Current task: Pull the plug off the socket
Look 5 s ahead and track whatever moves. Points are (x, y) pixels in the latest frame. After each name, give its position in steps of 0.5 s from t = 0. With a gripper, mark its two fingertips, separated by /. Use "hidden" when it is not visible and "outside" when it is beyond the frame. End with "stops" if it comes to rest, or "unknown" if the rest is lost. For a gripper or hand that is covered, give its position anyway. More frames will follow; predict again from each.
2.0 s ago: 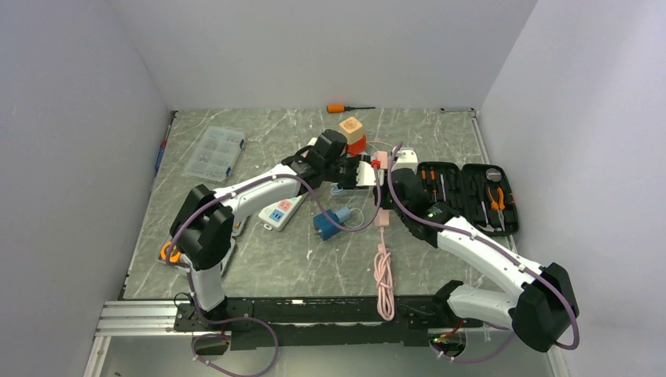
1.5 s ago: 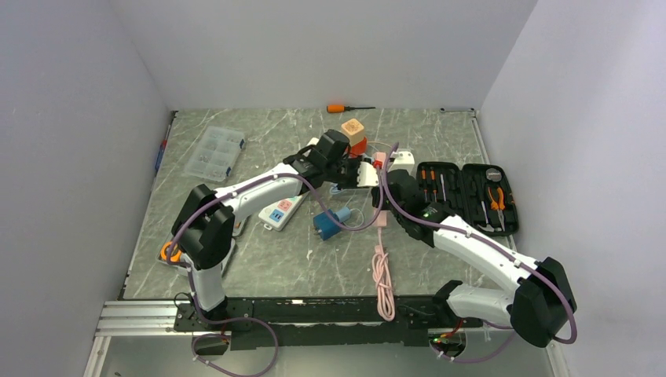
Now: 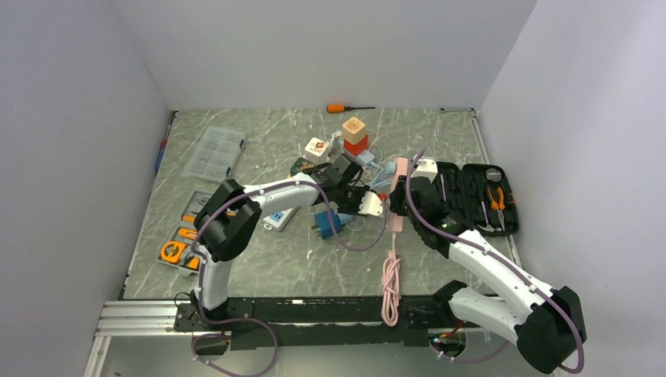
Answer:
pink power strip: (399, 195) (399, 195) (395, 195) (389, 195) (387, 194) (388, 192) (388, 192) (387, 194) (384, 194) (385, 194) (390, 192)
round light blue plug: (391, 167) (391, 167) (387, 167) (380, 168) (378, 168) hidden hidden hidden hidden (377, 166) (384, 165)
robot's left gripper: (364, 205)/(361, 212) (368, 200)/(360, 228) (346, 133)/(351, 165) (372, 149)/(370, 179) (375, 156)/(373, 176) (373, 172)/(373, 172) (375, 172)/(375, 172) (372, 173)/(372, 173) (369, 171)/(369, 171) (366, 168)/(366, 168) (361, 167)/(361, 169)
robot's right gripper: (393, 194)/(401, 195) (393, 195)/(401, 195) (388, 195)/(396, 196) (381, 196)/(389, 196) (381, 194)/(389, 194) (381, 192)/(389, 192) (380, 174)/(394, 176) (370, 180)/(388, 182) (374, 179)/(381, 180) stops

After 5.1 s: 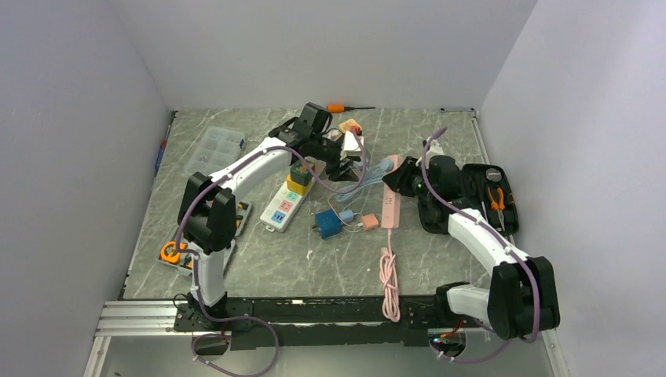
pink power strip: (391, 192) (386, 193) (378, 194) (377, 191) (373, 191) (376, 187) (392, 180) (404, 187) stops
round light blue plug: (386, 165) (376, 166) (363, 170) (361, 170) (357, 171) (355, 177) (357, 183) hidden hidden (391, 202) hidden
robot's left gripper: (361, 162)/(359, 180) (371, 155)/(365, 182) (367, 174)/(361, 189) (362, 174)/(360, 181) (354, 178)/(353, 180) (353, 187)/(351, 189) (358, 185)/(358, 186) (368, 160)/(367, 161) (375, 155)/(375, 168) (353, 158)/(354, 185) (313, 208)/(311, 236)
robot's right gripper: (384, 178)/(390, 179) (374, 179)/(381, 178) (365, 179)/(372, 177) (364, 180)/(370, 177) (357, 181)/(363, 177) (364, 175)/(371, 172) (391, 155)/(399, 154) (396, 175)/(411, 177) (396, 158)/(420, 167) (387, 174)/(411, 179) (357, 202)/(378, 200)

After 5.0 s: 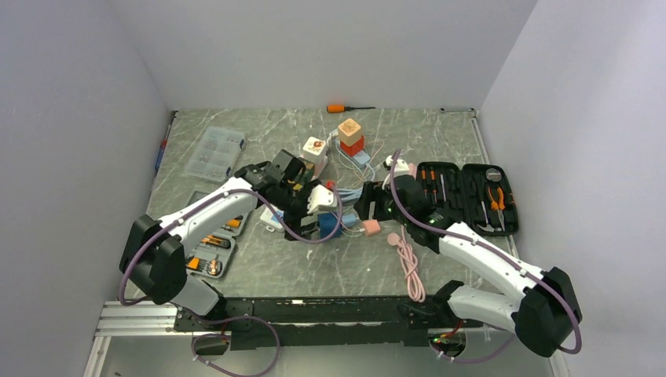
small pink charger: (371, 227) hidden hidden (371, 227) (388, 225) (392, 227) (395, 229) (395, 229) (395, 229) (395, 229) (390, 230)
small light blue charger: (349, 220) (349, 220) (349, 219) (350, 219) hidden hidden (349, 222) (353, 222) (357, 222) (357, 224) (361, 229)
robot's left gripper: (312, 211)/(310, 240) (325, 207)/(322, 236) (321, 215)/(319, 244) (319, 214)/(318, 243) (334, 212)/(331, 240) (332, 213)/(330, 240) (332, 220)/(331, 240) (333, 220)/(332, 238) (304, 232)/(301, 252) (296, 238)/(295, 258) (307, 231)/(308, 249)
robot's right gripper: (356, 205)/(378, 203) (348, 229)/(365, 223) (343, 229)/(352, 224) (344, 218)/(346, 217) (374, 205)/(375, 204) (380, 209)/(387, 209) (375, 210)/(397, 211) (375, 202)/(398, 203) (361, 208)/(382, 206) (353, 214)/(371, 212) (351, 224)/(358, 223)

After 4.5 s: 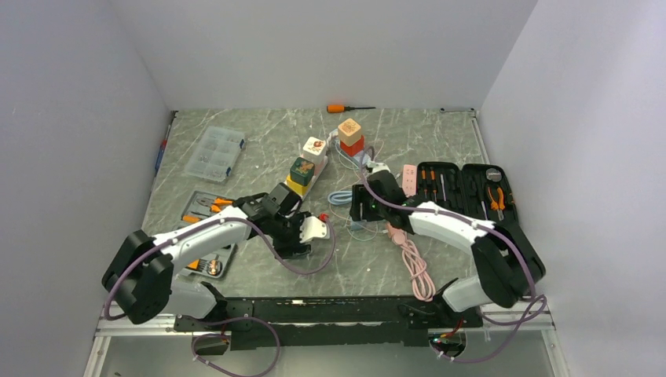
small pink charger: (394, 229) (389, 230) (384, 231) (384, 231) (384, 231) (384, 231) (384, 231) (383, 236) (382, 245) stops
round light blue plug: hidden hidden hidden (394, 195) (394, 195) (394, 195) (394, 195) hidden hidden (384, 228) (384, 228)
small light blue charger: (357, 224) (362, 229) (367, 235) (367, 235) (367, 235) (367, 235) (368, 236) (369, 242) (370, 254) stops
red and tan cube adapter: (351, 136) (351, 136) (351, 136) (350, 136) (349, 137) (349, 137) (349, 140) (351, 154) (354, 171) stops
light blue power strip: (356, 153) (356, 153) (356, 153) (355, 153) (354, 154) (354, 154) (353, 157) (353, 172) (355, 187) stops
robot's left gripper: (297, 237)/(296, 257) (307, 230)/(309, 249) (310, 211)/(314, 239) (282, 155)/(297, 179) (291, 146)/(309, 163) (297, 141)/(315, 157) (298, 139)/(314, 159) (291, 143)/(305, 166) (289, 157)/(298, 184) (350, 147)/(348, 175) (368, 158)/(366, 185)
robot's right gripper: (351, 213)/(368, 211) (353, 226)/(359, 225) (354, 220)/(375, 219) (359, 153)/(380, 154) (354, 157)/(376, 156) (354, 158)/(369, 157) (357, 171)/(368, 170) (358, 201)/(359, 201) (352, 215)/(373, 215) (372, 188)/(393, 191) (386, 192)/(407, 197)

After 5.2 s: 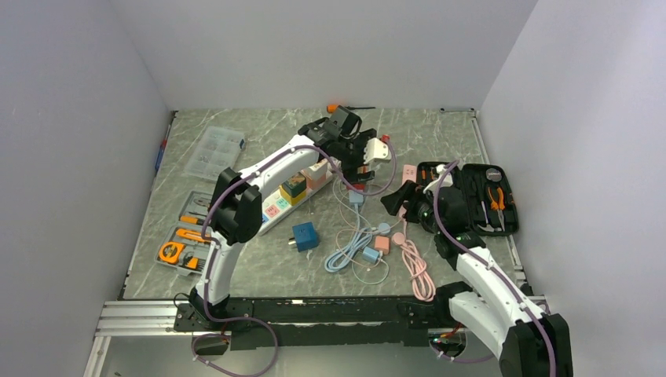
round light blue plug: (384, 228) (384, 228) (384, 228) (383, 228) (383, 228) (383, 228) (383, 228) (387, 226) (394, 226) stops
light blue power strip: (356, 187) (356, 187) (356, 187) (355, 187) (355, 185) (356, 182) (360, 177) (363, 174) (364, 174) hidden hidden
robot's left gripper: (366, 155)/(365, 182) (354, 155)/(355, 180) (359, 164)/(358, 179) (356, 161)/(356, 176) (354, 156)/(355, 171) (350, 156)/(352, 171) (353, 146)/(355, 171) (360, 149)/(361, 177) (358, 147)/(360, 174) (362, 161)/(363, 186) (360, 157)/(362, 181)
robot's right gripper: (383, 198)/(403, 203) (378, 198)/(398, 203) (371, 198)/(388, 204) (360, 193)/(370, 201) (355, 186)/(364, 193) (350, 190)/(353, 192) (356, 191)/(362, 193) (364, 189)/(370, 191) stops

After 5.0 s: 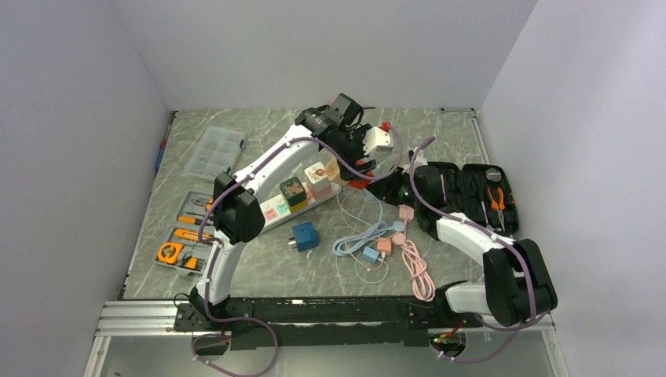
red and tan cube adapter: (350, 174) (346, 175) (346, 175) (338, 169) (331, 164) (323, 157) (321, 206) (321, 240) (325, 258) (325, 263) (325, 263)
robot's left gripper: (359, 158)/(361, 180) (354, 162)/(358, 181) (352, 166)/(358, 190) (352, 170)/(356, 185) (345, 162)/(351, 177) (329, 145)/(335, 162) (328, 185)/(331, 201) (327, 239)/(323, 258) (330, 246)/(329, 266) (329, 250)/(328, 279) (342, 134)/(352, 163)

